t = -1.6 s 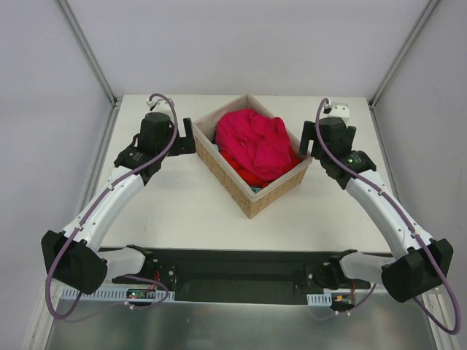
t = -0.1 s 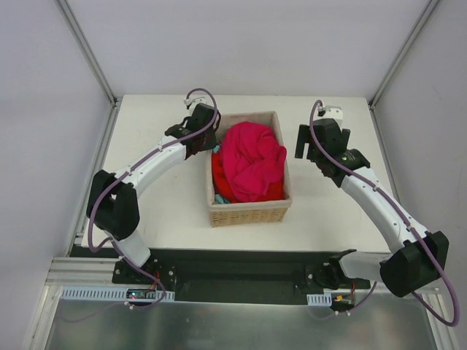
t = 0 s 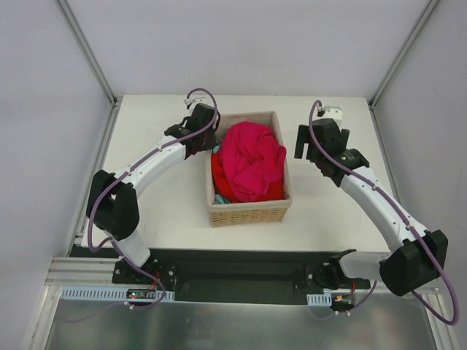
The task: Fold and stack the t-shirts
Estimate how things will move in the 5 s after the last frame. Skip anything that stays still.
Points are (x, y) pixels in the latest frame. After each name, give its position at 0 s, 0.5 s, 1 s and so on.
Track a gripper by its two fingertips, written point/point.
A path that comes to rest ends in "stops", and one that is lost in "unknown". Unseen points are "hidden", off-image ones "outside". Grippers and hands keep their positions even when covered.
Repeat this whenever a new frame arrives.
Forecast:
wicker laundry basket: (247, 169) (217, 155) (188, 141) (172, 133) (171, 131) (169, 129) (169, 128) (164, 126) (148, 118) (144, 117) (144, 117)
magenta t-shirt: (252, 160) (221, 145) (190, 130) (175, 122) (173, 120) (172, 119) (171, 118) (168, 116) (154, 108) (150, 106) (150, 106)
robot's left gripper: (208, 143)/(209, 143) (152, 138)/(153, 137) (140, 121)/(140, 121) (118, 100)/(141, 96) (189, 80)/(219, 81) (215, 158)/(242, 157) (212, 172)/(238, 170) (183, 168)/(206, 160) (150, 166)/(171, 154) (138, 144)/(161, 133) (137, 101)/(162, 90)
robot's right gripper: (303, 148)/(330, 151) (300, 150)/(327, 153) (298, 146)/(325, 149) (290, 143)/(316, 145) (284, 146)/(310, 146) (294, 146)/(321, 147) (297, 148)/(325, 149) (296, 149)/(324, 150) (293, 150)/(321, 151) (288, 153)/(315, 152) (282, 151)/(310, 150)

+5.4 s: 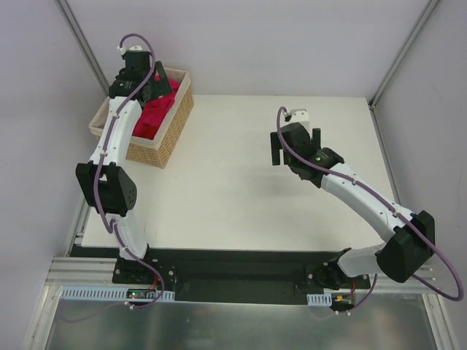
magenta t-shirt: (150, 106) (150, 106) (150, 106) (150, 106) (150, 106) (163, 97) (190, 85) (254, 152) (299, 208) (300, 216) (300, 217)
robot's left gripper: (140, 99)/(165, 90) (139, 105)/(159, 98) (138, 104)/(154, 99) (143, 116)/(155, 111) (148, 110)/(148, 110) (157, 70)/(158, 70) (234, 55)/(235, 55) (316, 144)/(316, 145) (286, 152)/(305, 163) (234, 95)/(257, 98) (206, 124)/(226, 122)
robot's right gripper: (281, 153)/(308, 151) (280, 153)/(307, 150) (277, 157)/(303, 153) (275, 157)/(301, 153) (273, 158)/(299, 154) (268, 160)/(294, 154) (282, 152)/(311, 150) (324, 153)/(354, 160) (339, 157)/(369, 165) (328, 154)/(358, 161) (324, 152)/(354, 159)

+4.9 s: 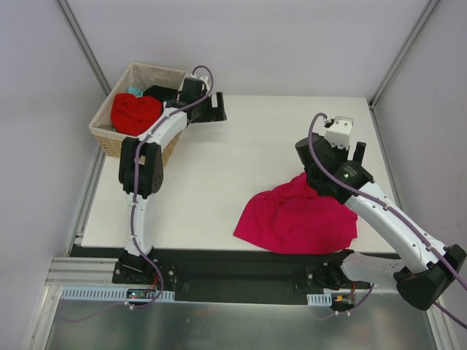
wicker laundry basket: (144, 117) (137, 115) (121, 115) stops
robot's left gripper: (207, 119)/(228, 117) (190, 120)/(210, 116) (169, 117)/(189, 112) (169, 115)/(187, 109) (169, 112)/(190, 107) (222, 136)/(246, 139) (225, 204)/(248, 208) (245, 226)/(268, 232) (238, 230)/(262, 234) (236, 227)/(259, 229) (240, 228)/(261, 230)
robot's right gripper: (325, 152)/(355, 159) (321, 152)/(350, 157) (311, 154)/(340, 157) (307, 154)/(335, 157) (304, 154)/(333, 156) (313, 177)/(343, 177) (316, 187)/(344, 189) stops

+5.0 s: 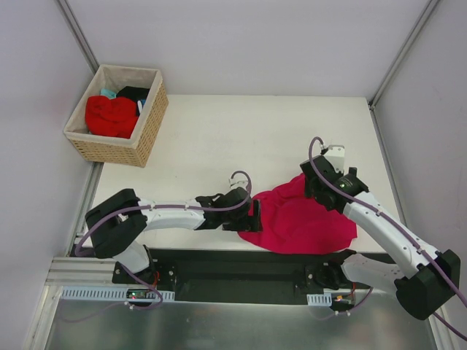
magenta t-shirt: (301, 217) (303, 217) (304, 204) (270, 183) (243, 156) (232, 144) (226, 139) (220, 135) (215, 134) stops
robot's left gripper: (242, 228)/(261, 229) (250, 231)/(251, 231) (259, 165)/(259, 165) (230, 124)/(230, 124) (229, 79)/(230, 79) (235, 46)/(235, 46) (229, 50)/(229, 50) (209, 44)/(210, 44) (206, 45)/(207, 45) stops
robot's right gripper: (317, 188)/(345, 191) (317, 189)/(345, 192) (315, 183)/(343, 186) (315, 170)/(344, 173) (289, 183)/(316, 179) (277, 187)/(303, 181) (246, 188)/(270, 178) (246, 181)/(262, 176) (242, 177)/(254, 174) (236, 175)/(245, 172) (239, 177)/(241, 176)

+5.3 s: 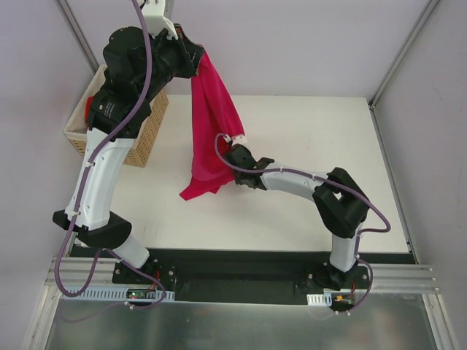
magenta t-shirt: (214, 134) (214, 134) (220, 143) (220, 169) (213, 187) (244, 157) (222, 190) (245, 202) (252, 192) (248, 174) (246, 167)
robot's left gripper: (202, 47)/(203, 47) (196, 48)/(196, 48) (167, 46)/(167, 46) (67, 90)/(68, 91) (152, 87)/(152, 87) (83, 88)/(84, 89) (82, 119)/(82, 120) (162, 100)/(162, 100) (182, 113)/(182, 112) (181, 101)/(181, 101) (178, 87)/(185, 82)
robot's right gripper: (242, 175)/(242, 175) (250, 159)/(250, 159) (301, 102)/(301, 102) (377, 106)/(377, 106) (344, 105)/(344, 105) (393, 95)/(393, 95) (425, 117)/(425, 117) (336, 106)/(336, 106) (318, 112)/(318, 112) (291, 94)/(291, 94) (286, 97)/(291, 97)

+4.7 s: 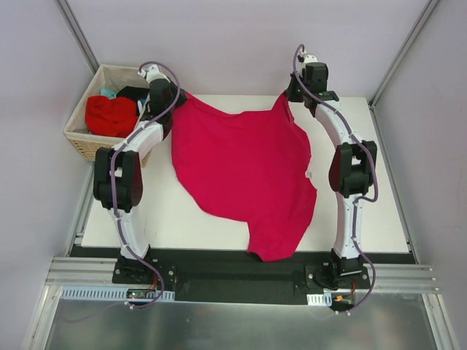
robot's left gripper: (183, 91)/(183, 90) (170, 89)/(188, 77) (179, 87)/(201, 78) (187, 108)/(207, 99) (184, 141)/(204, 131) (179, 170)/(200, 161) (185, 178)/(206, 169) (197, 172)/(216, 163) (198, 146)/(218, 135) (198, 161)/(218, 153) (188, 171)/(207, 162)
robot's right gripper: (287, 93)/(287, 93) (283, 98)/(299, 100) (277, 91)/(297, 91) (293, 116)/(311, 118) (274, 141)/(292, 142) (273, 176)/(292, 177) (271, 190)/(289, 190) (267, 193)/(286, 192) (267, 190)/(285, 189) (268, 188)/(287, 187) (269, 185)/(288, 184)

